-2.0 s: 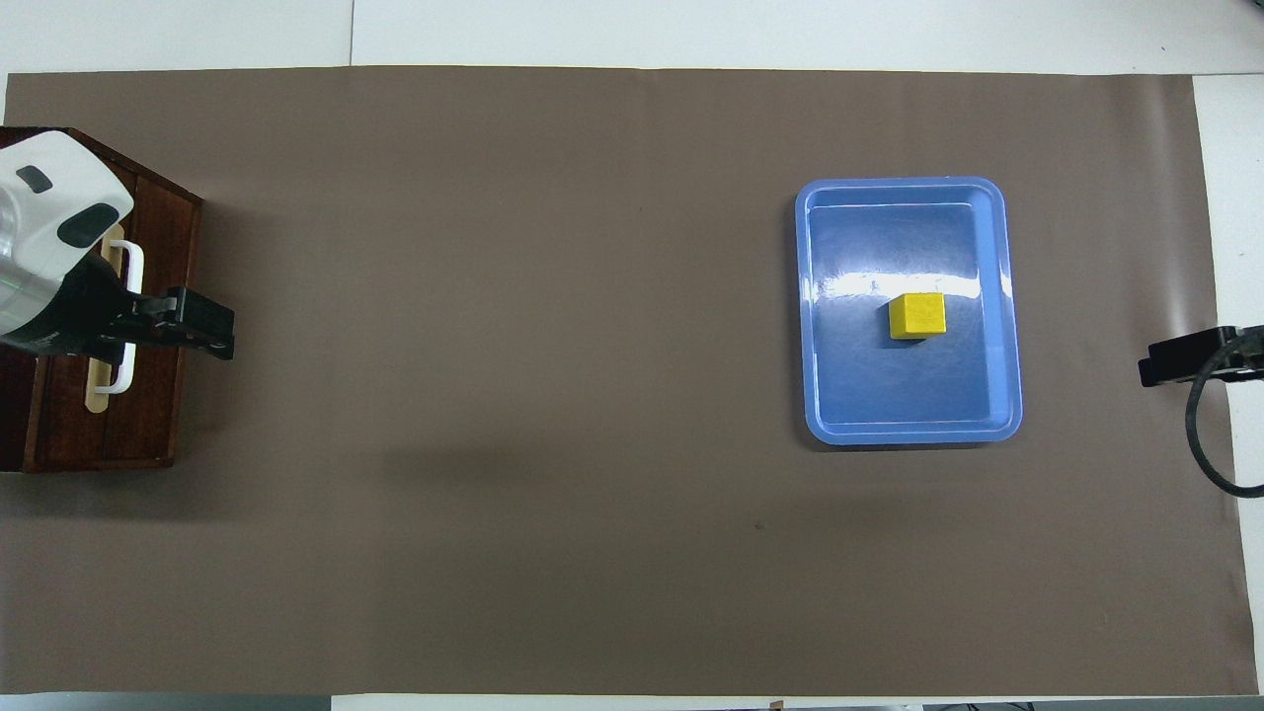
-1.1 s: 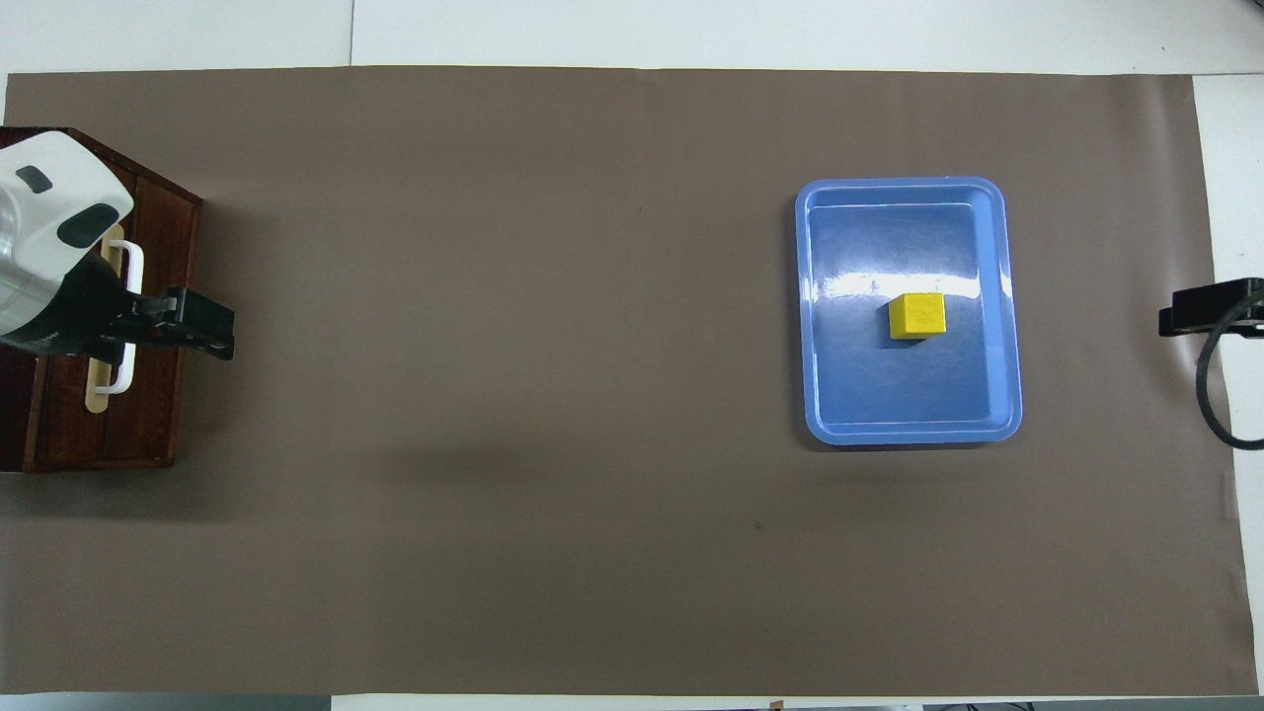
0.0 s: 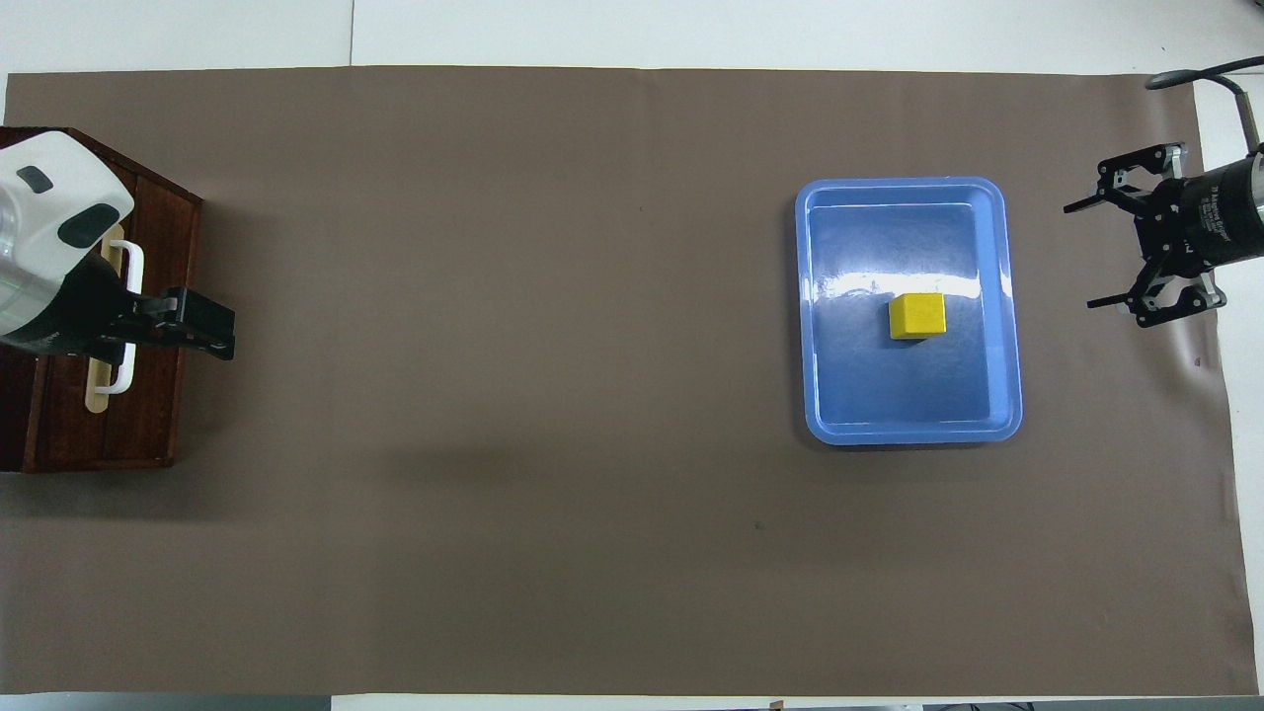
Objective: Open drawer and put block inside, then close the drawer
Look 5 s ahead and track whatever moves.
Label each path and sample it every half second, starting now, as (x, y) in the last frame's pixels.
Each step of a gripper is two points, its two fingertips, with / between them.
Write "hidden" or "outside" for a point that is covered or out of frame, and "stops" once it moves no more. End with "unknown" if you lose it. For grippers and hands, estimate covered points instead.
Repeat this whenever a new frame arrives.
yellow block: (916, 316) (916, 316) (916, 316) (916, 316) (916, 316) (916, 316) (916, 316) (909, 312) (895, 296) (895, 234) (784, 212)
wooden drawer with white handle: (91, 306) (91, 306) (91, 306) (91, 306) (91, 306) (94, 306) (110, 304) (153, 302) (176, 302) stops
robot's left gripper: (223, 346)/(120, 352) (225, 320)/(120, 324) (222, 302)/(118, 294) (203, 289)/(109, 286) (209, 296)/(116, 292) (222, 293)/(131, 294) (263, 286)/(175, 290) (351, 279)/(270, 289) (395, 277)/(318, 292) (394, 279)/(316, 295) (383, 260)/(302, 284)
robot's right gripper: (1094, 297)/(1072, 211) (1043, 320)/(1035, 240) (998, 340)/(988, 266) (980, 338)/(973, 267) (962, 337)/(954, 268) (937, 338)/(930, 270) (932, 341)/(927, 277) (920, 330)/(916, 291) (906, 305)/(903, 265) (909, 246)/(908, 201) (791, 236)/(790, 191)

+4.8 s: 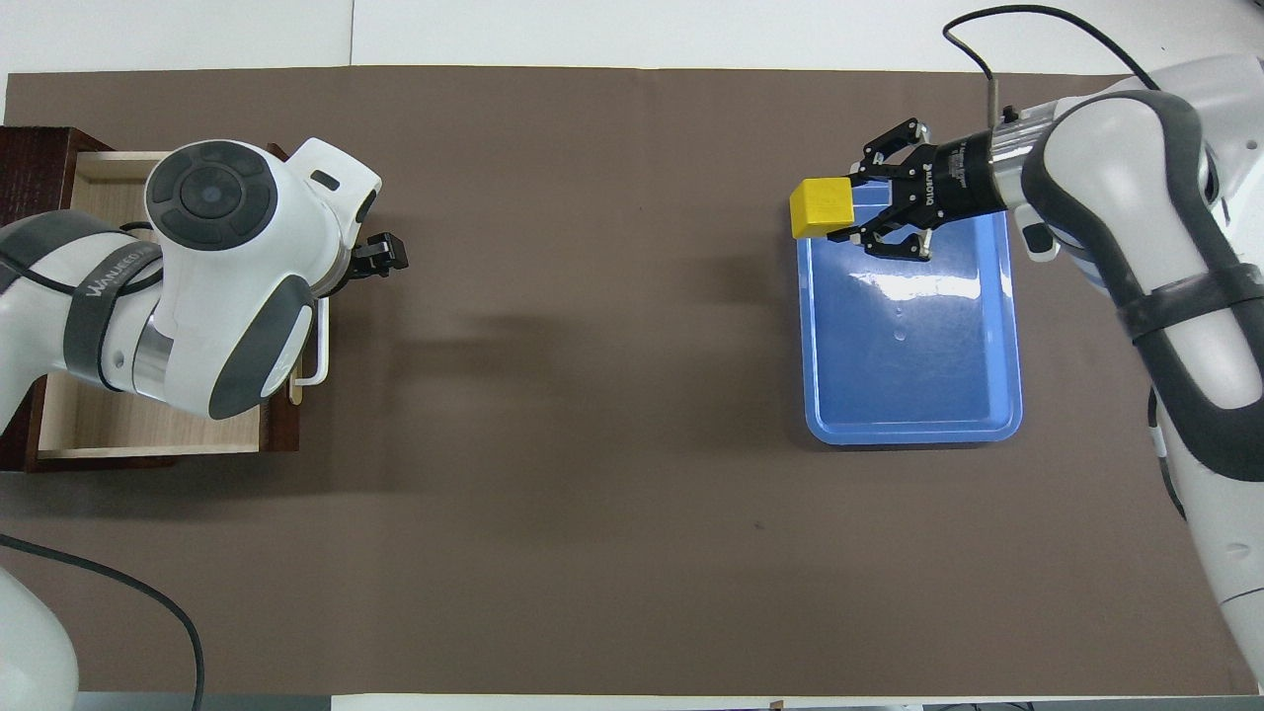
yellow block: (822, 207) (704, 223) (626, 228) (599, 228) (589, 230) (589, 230) (589, 231) (586, 229) (569, 221) (419, 201) (236, 182)
robot's left gripper: (378, 266)/(296, 284) (388, 236)/(321, 293) (414, 177)/(398, 266) (537, 199)/(535, 284) (547, 185)/(561, 266) (564, 186)/(576, 265) (567, 204)/(574, 255) (567, 205)/(574, 254) (545, 199)/(550, 249) (401, 178)/(399, 230) (222, 159)/(219, 210)
robot's right gripper: (832, 234)/(831, 189) (709, 252)/(711, 208) (633, 256)/(640, 211) (618, 254)/(625, 210) (600, 258)/(607, 213) (600, 258)/(606, 212) (601, 256)/(607, 211) (602, 255)/(609, 207) (691, 235)/(704, 159) (933, 271)/(906, 187) (1127, 338)/(1043, 274)

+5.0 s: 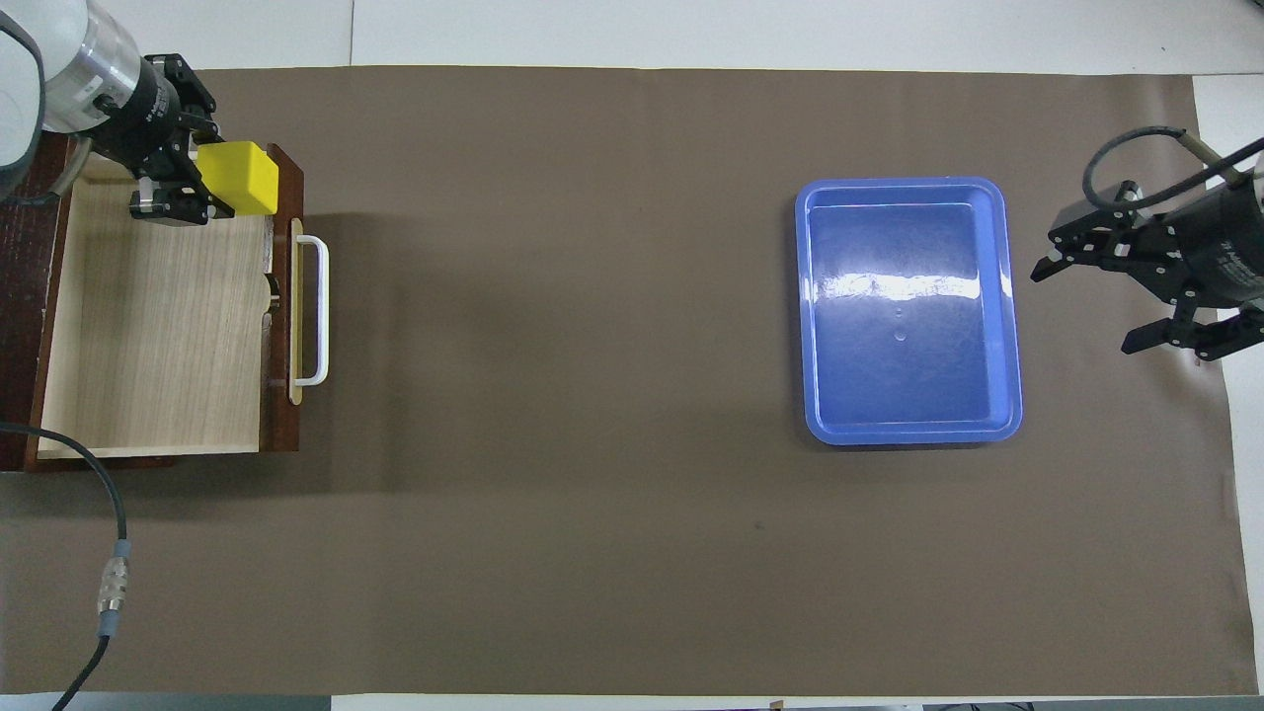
yellow block: (237, 180) (200, 230) (174, 277) (191, 305) (197, 314) (197, 314) hidden (187, 313) (160, 310) hidden hidden
wooden drawer with white handle: (176, 302) (176, 302) (176, 302) (176, 302) (176, 302) (176, 302) (176, 302) (170, 301) (149, 297) (104, 299) (91, 306)
robot's left gripper: (225, 158)/(223, 210) (188, 200)/(184, 249) (159, 255)/(155, 303) (182, 286)/(178, 333) (176, 236)/(172, 320) (334, 252)/(331, 336) (297, 246)/(298, 326) (278, 240)/(277, 320) (222, 232)/(220, 314) (111, 234)/(105, 317) (80, 240)/(69, 322)
robot's right gripper: (1122, 338)/(1039, 272) (1200, 334)/(1097, 327) (1199, 333)/(1097, 333) (1210, 335)/(1106, 335) (1216, 321)/(1110, 322) stops

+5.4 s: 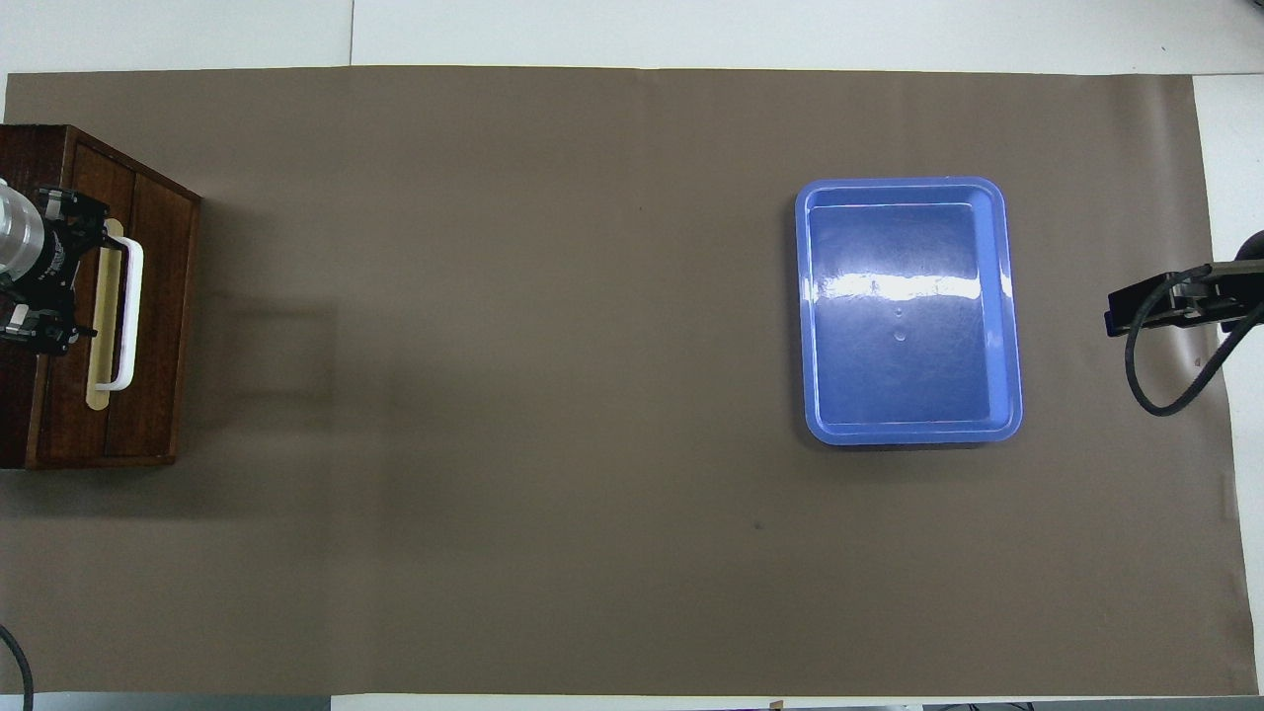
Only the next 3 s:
robot's left gripper: (116, 247)/(89, 327) (160, 267)/(95, 342) (192, 331)/(91, 366) (211, 341)/(110, 363) (193, 338)/(90, 352) (191, 324)/(88, 339) (190, 315)/(88, 330)

